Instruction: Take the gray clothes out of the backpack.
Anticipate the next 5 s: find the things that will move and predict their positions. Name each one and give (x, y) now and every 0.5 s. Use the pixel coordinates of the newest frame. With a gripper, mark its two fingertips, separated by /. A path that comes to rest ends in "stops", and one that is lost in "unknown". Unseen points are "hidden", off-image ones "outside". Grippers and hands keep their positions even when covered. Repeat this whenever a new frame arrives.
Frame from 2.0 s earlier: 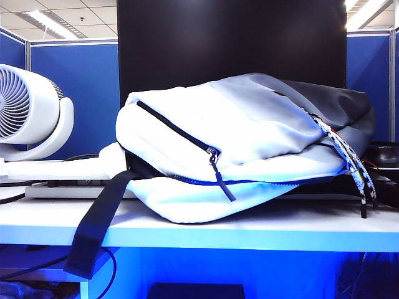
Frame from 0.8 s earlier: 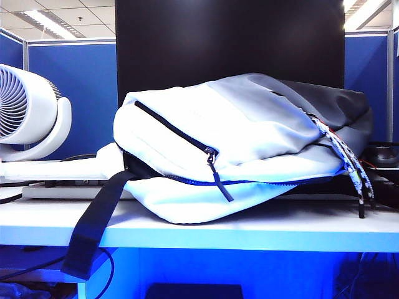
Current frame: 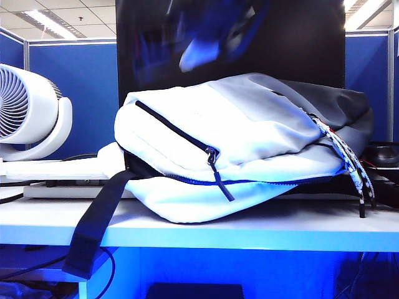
white and gray backpack: (238, 147) (238, 147) (237, 145) (235, 142) (234, 135) (233, 129) (234, 127) (233, 129) (233, 130) (233, 130) (235, 144)
gray clothes: hidden hidden hidden (218, 136) (217, 133) (218, 130) (222, 128) (220, 130) (151, 118) (35, 103) (41, 117)
robot's left gripper: outside outside outside outside outside (117, 73)/(157, 67) (179, 105)/(214, 98) (213, 121)/(215, 121) (102, 57)/(105, 57) (34, 36)/(37, 36) (56, 105)/(73, 102)
robot's right gripper: (129, 66)/(181, 58) (137, 137)/(182, 110) (159, 166)/(200, 136) (188, 116)/(191, 114) outside (215, 17)/(219, 18) outside (230, 8)/(234, 9) (239, 12)/(243, 13) (234, 13)/(238, 14) (232, 34)/(235, 35)

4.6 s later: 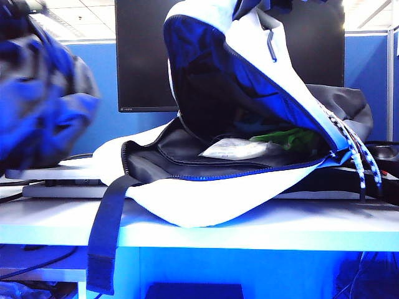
white and gray backpack: (233, 130) (235, 146) (237, 156) stops
gray clothes: (37, 103) (42, 119) (47, 133) (53, 143) stops
robot's left gripper: (38, 42)/(40, 42) (51, 102)/(80, 97) (48, 32)/(82, 23) (43, 34)/(78, 28) outside outside outside outside outside outside outside
robot's right gripper: (233, 15)/(236, 16) (230, 36)/(233, 37) (198, 1)/(243, 27) outside outside outside outside outside (394, 64)/(396, 65) (395, 80)/(397, 81) (395, 80)/(397, 81)

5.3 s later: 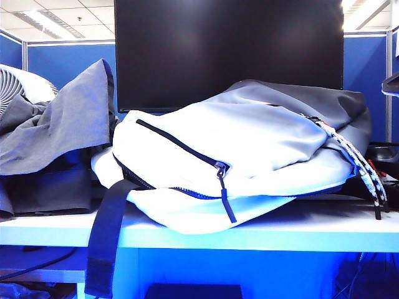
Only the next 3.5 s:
robot's right gripper: (395, 80)/(397, 81) (395, 80)/(397, 81) (395, 80)/(397, 81) (397, 80)/(398, 81) outside outside outside outside

